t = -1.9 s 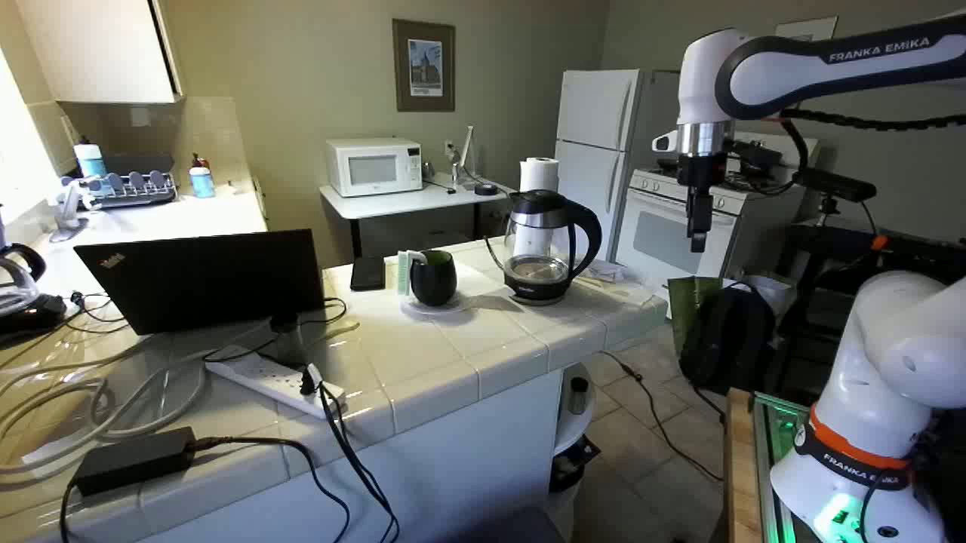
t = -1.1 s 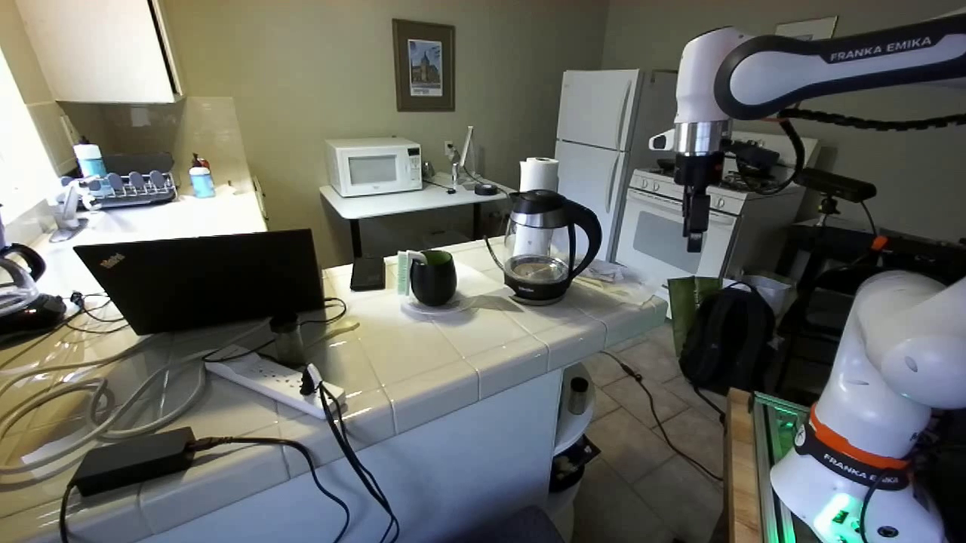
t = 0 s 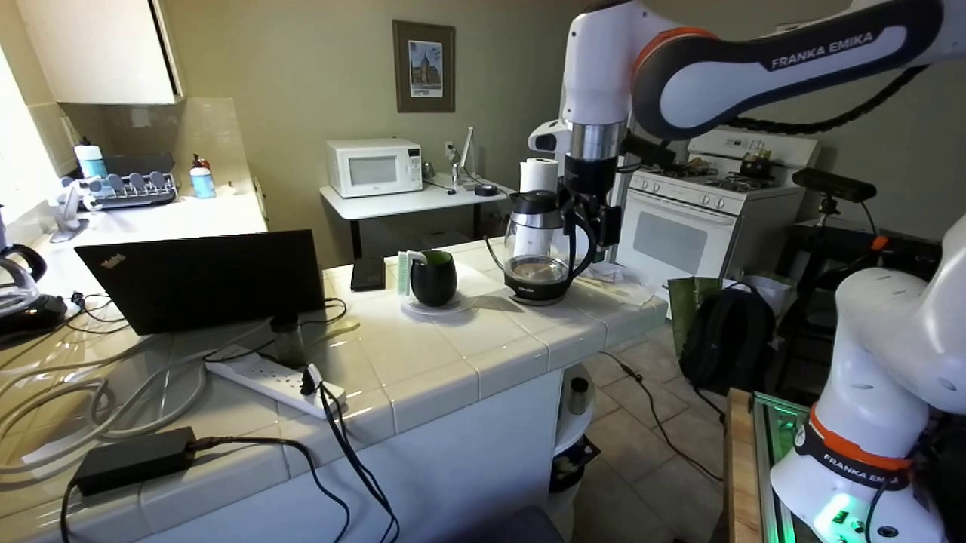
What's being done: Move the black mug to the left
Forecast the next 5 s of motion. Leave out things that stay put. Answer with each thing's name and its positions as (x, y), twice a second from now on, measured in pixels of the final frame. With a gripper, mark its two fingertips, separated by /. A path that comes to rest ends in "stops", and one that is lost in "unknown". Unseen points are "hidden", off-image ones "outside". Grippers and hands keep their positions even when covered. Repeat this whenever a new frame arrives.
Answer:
gripper: (567, 233)/(594, 259) (506, 233)/(531, 258) (471, 240)/(488, 266) (461, 243)/(476, 269) (458, 243)/(466, 271) (449, 251)/(453, 280) (440, 255)/(444, 284) (435, 260)/(439, 288) (432, 271)/(434, 283) (436, 282)/(437, 285) (434, 281)/(435, 284)

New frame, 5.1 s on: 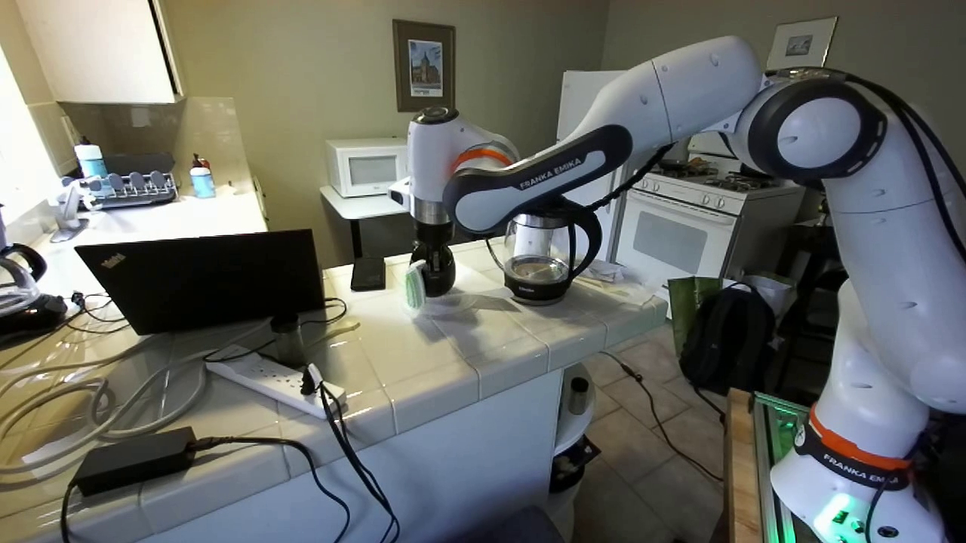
black mug: (433, 271) (435, 267) (435, 265) (421, 280) (408, 292) (404, 299) (393, 307) (382, 316) (374, 321) stops
green and white scrub brush: (415, 285) (420, 281) (422, 279) (404, 292) (388, 302) (384, 309) (371, 317) (359, 325) (350, 329) (347, 325) (348, 321)
gripper: (434, 278)/(434, 281) (438, 261)/(438, 264) (436, 267)/(436, 269) (421, 280)/(422, 282) (406, 295)/(406, 297) (406, 295)/(406, 297) (399, 311)/(399, 313) (379, 314)/(378, 316) (370, 320)/(369, 322) (369, 317)/(368, 319) (369, 309)/(367, 313)

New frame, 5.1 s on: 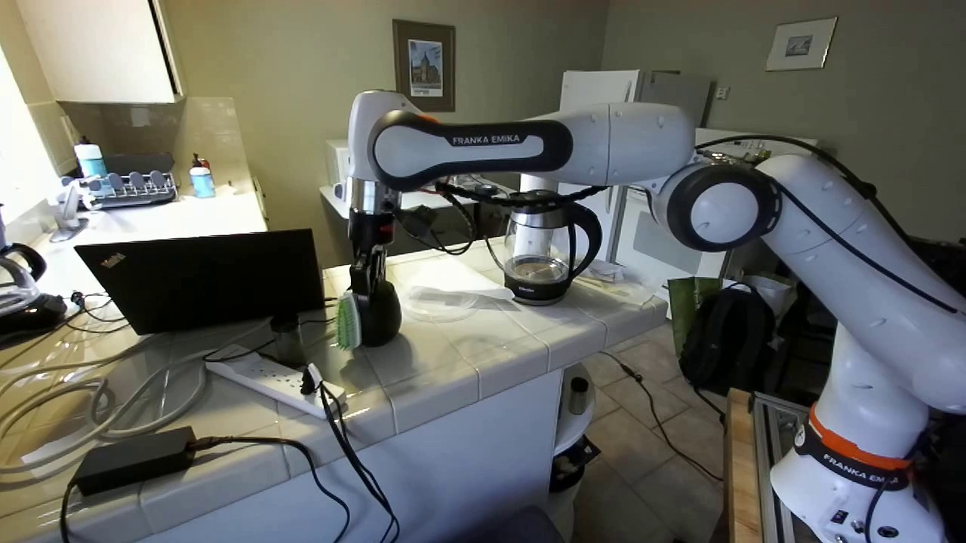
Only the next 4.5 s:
gripper: (371, 305)/(366, 311) (381, 292)/(370, 307) (411, 279)/(393, 295) (422, 258)/(385, 273) (462, 233)/(418, 250) (474, 194)/(443, 219) (441, 200)/(413, 218) (496, 236)/(470, 251) (527, 243)/(503, 260) (527, 244)/(504, 261)

